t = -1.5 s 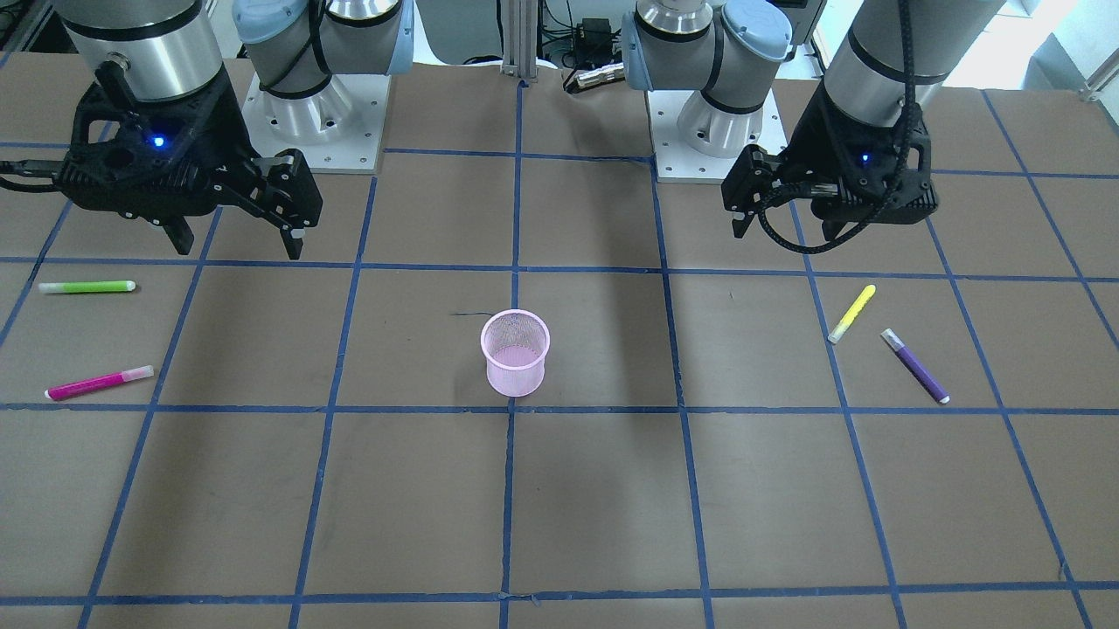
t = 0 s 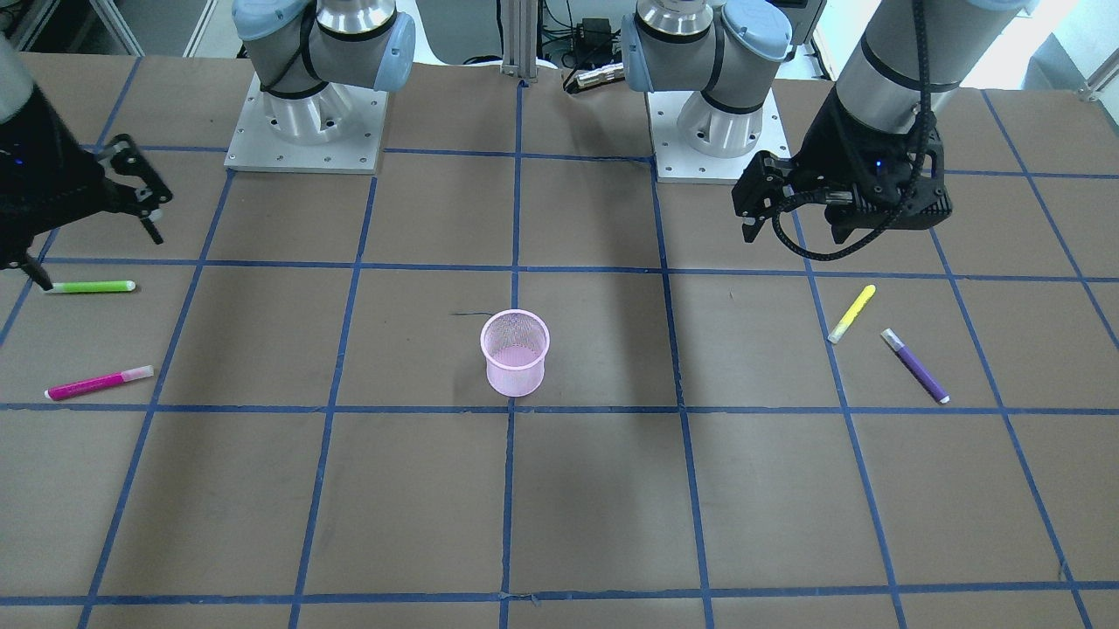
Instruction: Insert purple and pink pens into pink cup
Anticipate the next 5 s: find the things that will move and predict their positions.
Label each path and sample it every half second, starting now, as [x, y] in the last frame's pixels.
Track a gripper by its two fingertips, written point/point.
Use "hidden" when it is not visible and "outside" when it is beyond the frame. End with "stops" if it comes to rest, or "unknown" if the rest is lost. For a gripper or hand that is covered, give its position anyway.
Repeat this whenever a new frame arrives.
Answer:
pink pen: [100, 383] [100, 383] [100, 383] [100, 383] [100, 383] [100, 383] [100, 383] [101, 384] [99, 381] [125, 371] [259, 342]
robot's left gripper: [830, 239]/[749, 237] [831, 241]/[750, 239] [848, 248]/[768, 248] [958, 259]/[893, 276] [1010, 306]/[956, 335] [980, 352]/[930, 380] [971, 365]/[928, 391] [963, 373]/[924, 398] [953, 381]/[921, 401] [944, 384]/[921, 399] [933, 386]/[925, 391]
robot's right gripper: [157, 240]/[56, 280] [52, 240]/outside [36, 246]/outside [62, 285]/[29, 348] [68, 340]/[50, 399] [68, 369]/[58, 420] [73, 375]/[66, 418] [75, 381]/[70, 413] [75, 390]/[73, 400] [77, 372]/[74, 383] [195, 334]/[192, 346]

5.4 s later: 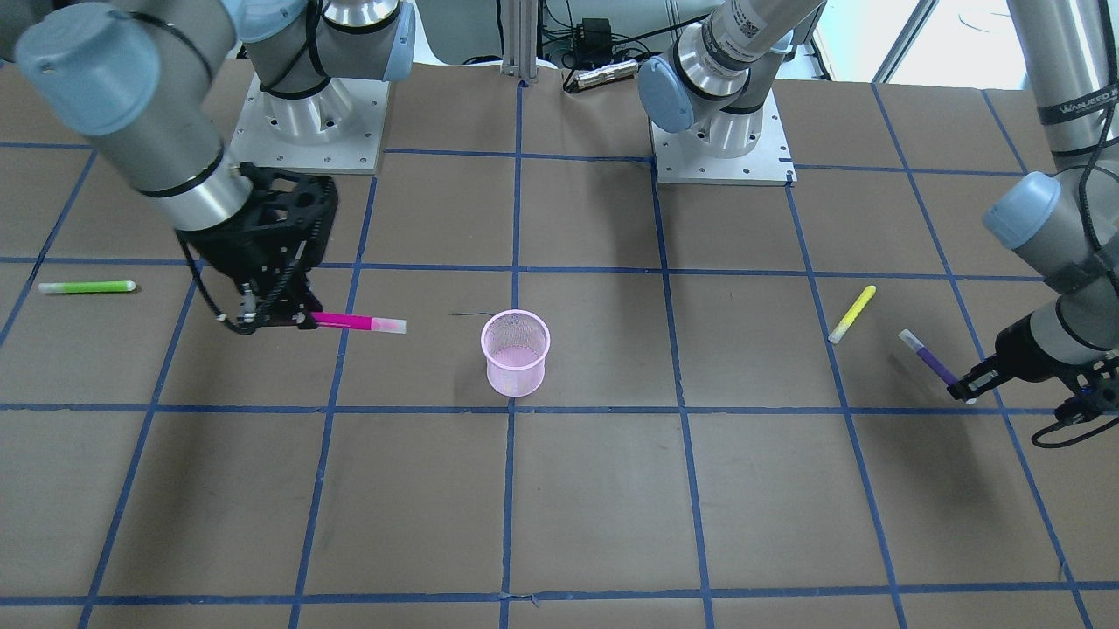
pink pen: [353, 321] [404, 330] [455, 338] [485, 344] [497, 348] [509, 351] stops
purple pen: [935, 365] [945, 365] [954, 365] [924, 369] [858, 376] [789, 382] [653, 372] [590, 364] [561, 358] [537, 353] [529, 353]
robot's left gripper: [956, 389]/[949, 394] [1001, 394]/[992, 399] [987, 395]/[977, 399] [981, 393]/[971, 397] [953, 401]/[943, 405] [815, 409]/[804, 415] [672, 398]/[661, 404] [601, 386]/[589, 392] [570, 375]/[558, 380] [559, 367]/[547, 372] [548, 364]/[536, 368]
robot's right gripper: [313, 312]/[309, 324] [409, 302]/[408, 313] [450, 325]/[451, 335] [463, 335]/[467, 352] [431, 319]/[429, 376] [310, 292]/[265, 357] [300, 262]/[222, 314] [322, 240]/[225, 268] [331, 238]/[232, 246] [322, 241]/[224, 243] [332, 240]/[236, 243]

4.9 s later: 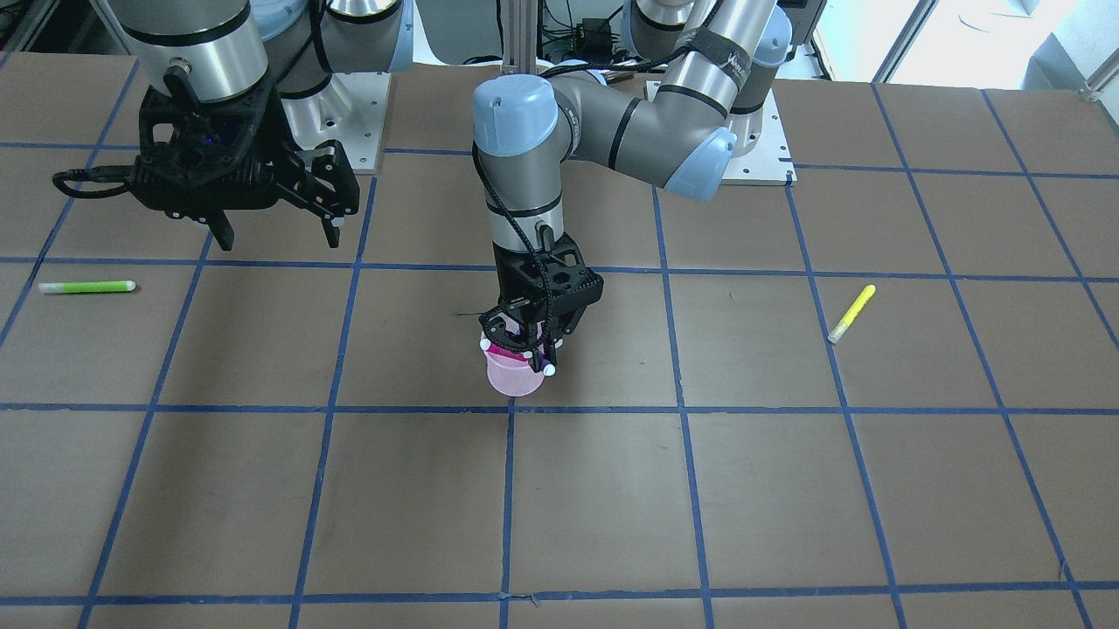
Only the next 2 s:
robot's left gripper: [549, 364]/[537, 368] [562, 352]/[518, 369] [580, 340]/[516, 364] [660, 353]/[589, 374] [773, 321]/[698, 334]

